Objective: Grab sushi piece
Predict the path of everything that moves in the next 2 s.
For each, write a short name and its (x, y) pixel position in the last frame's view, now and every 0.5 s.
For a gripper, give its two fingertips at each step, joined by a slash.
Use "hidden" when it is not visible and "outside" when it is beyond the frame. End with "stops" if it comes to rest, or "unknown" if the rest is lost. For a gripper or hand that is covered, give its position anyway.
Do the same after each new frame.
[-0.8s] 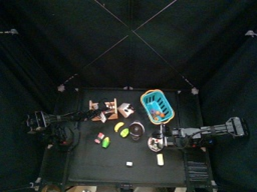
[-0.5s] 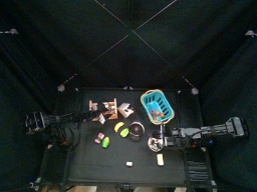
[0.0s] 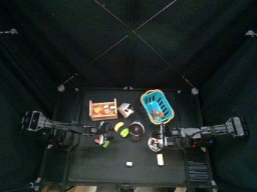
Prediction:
robot's left gripper: (117, 133)/(116, 141) (125, 147)/(122, 157) (128, 156)/(125, 166) (131, 159)/(127, 168) (131, 159)/(128, 169)

